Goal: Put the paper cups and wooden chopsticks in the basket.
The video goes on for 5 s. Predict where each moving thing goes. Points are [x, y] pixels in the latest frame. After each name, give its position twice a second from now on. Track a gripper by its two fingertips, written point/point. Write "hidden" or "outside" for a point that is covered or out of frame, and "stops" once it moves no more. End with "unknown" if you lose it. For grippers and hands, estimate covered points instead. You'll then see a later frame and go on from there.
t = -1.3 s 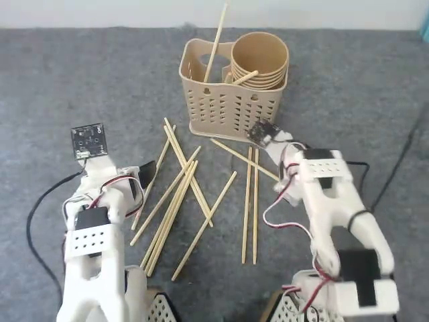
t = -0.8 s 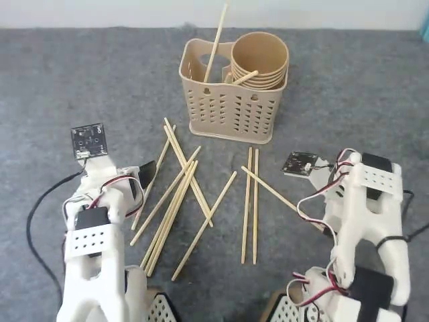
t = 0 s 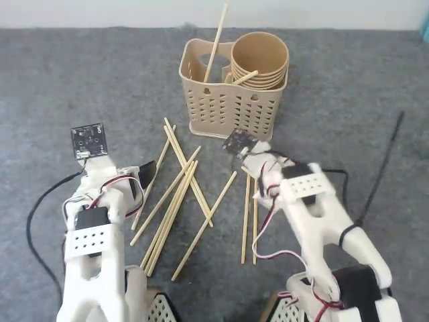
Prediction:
wooden chopstick: [284, 199] hidden hidden hidden [239, 63] [217, 32] [216, 52] [225, 65] stops
wooden chopstick: [212, 59] [212, 59] [212, 59] [212, 59] [212, 59] [212, 59] [212, 59] [227, 65] stops
left gripper: [117, 172]/[154, 162] [117, 172]/[154, 162] [118, 172]/[155, 162] [118, 172]/[155, 162] [118, 172]/[155, 162] [118, 172]/[154, 161] [118, 172]/[154, 160] [118, 172]/[154, 160] [119, 172]/[156, 162] [138, 175]/[174, 172] [151, 173]/[184, 175]
right gripper: [279, 200]/[288, 193] [278, 194]/[286, 189] [278, 188]/[284, 184] [277, 182]/[282, 180] [252, 80]/[261, 81] [222, 10]/[232, 10] [219, 0]/[226, 0] [222, 44]/[252, 42] [267, 118]/[299, 117] [279, 169]/[292, 169] [283, 189]/[288, 188]

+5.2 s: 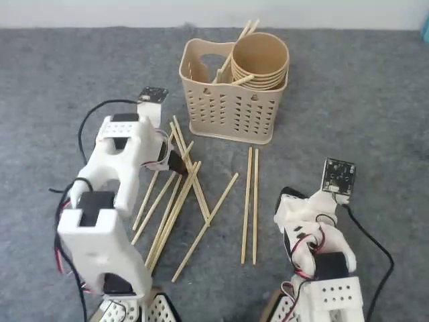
wooden chopstick: [163, 193] [154, 189] [145, 186] [135, 182] [143, 175] stops
wooden chopstick: [247, 205] [247, 205] [247, 205] [247, 205] [247, 205] [247, 205] [247, 205] [247, 207] [259, 202] [278, 192] [288, 110]
wooden chopstick: [255, 207] [255, 207] [255, 207] [255, 207] [255, 207] [255, 207] [255, 207] [254, 207] [264, 203] [282, 195] [292, 116]
wooden chopstick: [154, 177] [152, 179] [149, 180] stops
left gripper: [154, 172]/[186, 174] [149, 168]/[171, 170] [143, 164]/[157, 165] [138, 160]/[143, 160] [138, 142]/[143, 141] [138, 139]/[143, 137] stops
right gripper: [283, 188]/[288, 187] [276, 191]/[281, 189] [270, 193]/[274, 191] [263, 195]/[267, 193] [256, 198]/[260, 196] [254, 196]/[262, 194] [248, 201]/[265, 200] [246, 203]/[261, 203] [257, 190]/[268, 190] [276, 169]/[286, 169] [288, 102]/[301, 104]

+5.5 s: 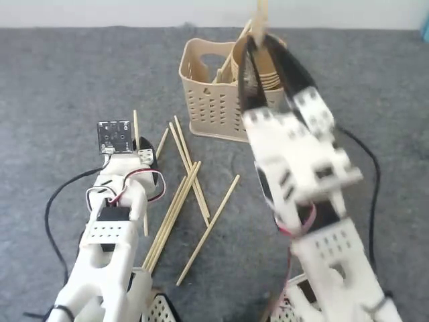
wooden chopstick: [141, 173] [141, 173] [141, 173] [140, 172] [138, 164] [136, 157] [135, 152] hidden hidden hidden [223, 67]
wooden chopstick: [257, 44] [219, 19] [202, 27] hidden hidden hidden [219, 91] stops
wooden chopstick: [260, 47] [221, 22] [204, 30] hidden hidden hidden [221, 91] stops
left gripper: [135, 138]/[141, 137] [135, 138]/[141, 137] [135, 138]/[141, 137] [135, 137]/[140, 136] [132, 131]/[138, 129] [129, 124]/[135, 123] [139, 94]/[144, 92] [166, 27]/[172, 26] [196, 0]/[201, 0] [182, 0]/[204, 0] [155, 20]/[194, 21]
right gripper: [250, 36]/[266, 35] [210, 0]/[221, 0] [195, 3]/[204, 2] [209, 21]/[215, 19] [239, 78]/[244, 76] [269, 136]/[274, 134] [287, 171]/[291, 169] stops

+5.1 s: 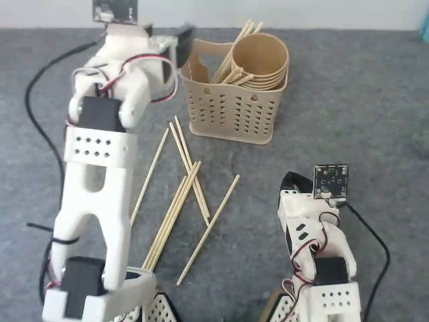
wooden chopstick: [226, 67] [226, 67] [226, 67] [226, 67] [230, 68] [230, 68] [227, 81] [229, 93] [230, 83] [231, 73] [232, 69]
wooden chopstick: [223, 67] [223, 67] [223, 67] [223, 67] [227, 68] [227, 68] [223, 80] [227, 93] [227, 83] [228, 73] [229, 69]
wooden chopstick: [219, 91] [219, 91] [219, 91] [219, 91] [222, 91] [223, 91] [223, 102] [228, 115] [227, 106] [226, 96] [226, 93]
wooden chopstick: [221, 91] [221, 91] [221, 91] [221, 91] [225, 92] [225, 92] [226, 104] [232, 116] [231, 107] [230, 98] [230, 94]
wooden chopstick: [147, 182] [147, 182] [147, 182] [147, 182] [147, 182] [147, 182] hidden [137, 181] stops
wooden chopstick: [229, 68] [229, 68] [229, 68] [229, 68] [233, 68] [233, 68] [231, 80] [233, 91] [233, 82] [234, 73] [235, 69]
beige plastic basket: [233, 91] [233, 91] [233, 91] [233, 91] [237, 92] [237, 93] [237, 99] [239, 106] [240, 101] [240, 96] [241, 94]
stack of brown paper cups: [258, 76] [258, 76] [258, 76] [258, 76] [263, 77] [262, 77] [263, 88] [266, 99] [266, 90] [266, 81] [265, 78]
left gripper: [149, 26]/[192, 26] [144, 95]/[177, 95] [140, 150]/[165, 150] [140, 145]/[164, 149] [142, 143]/[165, 150] [141, 146]/[158, 156] [135, 168]/[149, 178] [143, 167]/[162, 173] [143, 165]/[163, 171] [143, 164]/[165, 170] [142, 162]/[159, 167]
right gripper: [286, 173]/[290, 171] [286, 175]/[290, 173] [286, 176]/[290, 174] [286, 176]/[290, 174] [286, 176]/[290, 174] [286, 176]/[290, 174] [286, 176]/[290, 174] [279, 184]/[283, 182] stops

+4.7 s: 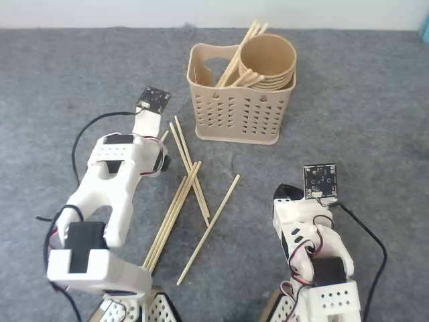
wooden chopstick: [137, 178] [134, 179] [132, 180] hidden [130, 170] [128, 169] [124, 167] stops
wooden chopstick: [208, 230] [208, 230] [208, 230] [208, 230] [208, 230] [208, 230] [208, 230] [217, 235] [228, 239] [237, 185] [247, 93]
left gripper: [143, 163]/[166, 169] [141, 162]/[155, 165] [140, 160]/[145, 162] [134, 160]/[139, 160] [129, 146]/[134, 146] [125, 139]/[131, 139] [119, 136]/[125, 136] stops
right gripper: [279, 186]/[283, 184] [279, 186]/[283, 184] [279, 186]/[283, 184] [270, 197]/[274, 195] [254, 200]/[258, 197] [237, 189]/[248, 187] [226, 196]/[242, 197] [227, 196]/[238, 198] [234, 196]/[240, 197] [244, 152]/[252, 153] [255, 80]/[267, 80]

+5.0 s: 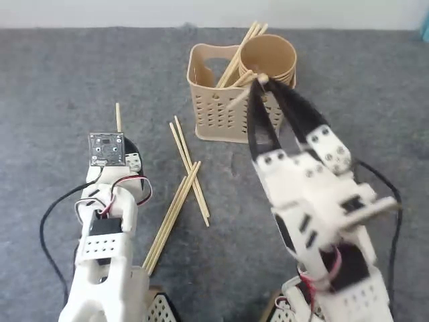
wooden chopstick: [123, 166] [123, 166] [123, 166] [123, 166] [131, 139] [146, 94] [160, 48] hidden hidden hidden hidden
wooden chopstick: [247, 93] [243, 46] [235, 68] [226, 87] [223, 90] stops
left gripper: [118, 136]/[123, 135] [118, 136]/[123, 135] [118, 136]/[123, 135] [118, 136]/[123, 135] [127, 110]/[133, 109] [142, 66]/[149, 65] [157, 22]/[165, 21] [184, 2]/[191, 1] [190, 0]/[213, 0] [180, 41]/[212, 43] [172, 110]/[199, 114]
right gripper: [255, 80]/[267, 80] [241, 21]/[251, 19] [245, 26]/[266, 23] [275, 83]/[289, 80] [292, 124]/[297, 122] [291, 139]/[296, 137] [291, 155]/[295, 153] [290, 161]/[294, 159] stops

